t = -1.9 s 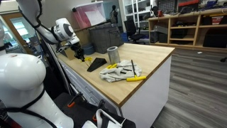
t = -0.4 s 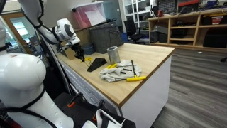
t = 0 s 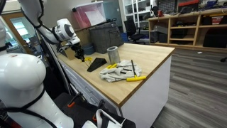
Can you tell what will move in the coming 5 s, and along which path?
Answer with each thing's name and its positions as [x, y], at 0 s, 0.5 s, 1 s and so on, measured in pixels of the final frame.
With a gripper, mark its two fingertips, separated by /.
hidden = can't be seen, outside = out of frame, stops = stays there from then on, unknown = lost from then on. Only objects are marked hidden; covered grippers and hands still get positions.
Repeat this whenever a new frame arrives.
small yellow T-handle hex key: [85, 62] [86, 62] [86, 62] [87, 62] [89, 62] [93, 62] stops
gripper: [84, 61]/[84, 60] [84, 61]/[85, 60] [84, 61]/[85, 60] [85, 61]/[85, 60] [88, 61]/[89, 60] [92, 61]/[94, 60] [91, 64]/[95, 60] [90, 64]/[94, 59] [91, 58]/[94, 54] [89, 57]/[90, 53] [92, 58]/[89, 56]

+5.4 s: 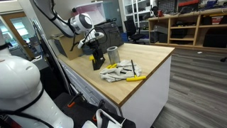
gripper: [103, 63]/[99, 64] [105, 67]/[105, 67] [106, 68]/[106, 67] [108, 69]/[108, 69] [105, 64]/[105, 64] [103, 63]/[103, 63] [103, 63]/[103, 63] [102, 65]/[102, 65] [100, 68]/[100, 67] [98, 68]/[98, 68] [100, 68]/[100, 68]

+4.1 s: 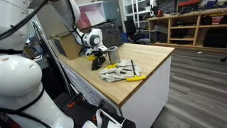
gripper: [100, 68]/[100, 68] [98, 69]/[98, 69] [102, 67]/[102, 67] [103, 57]/[103, 57] [102, 48]/[102, 48] [104, 48]/[104, 48] [103, 53]/[103, 53] [102, 58]/[102, 58] [103, 59]/[103, 59] [103, 57]/[103, 57] [103, 48]/[103, 48]

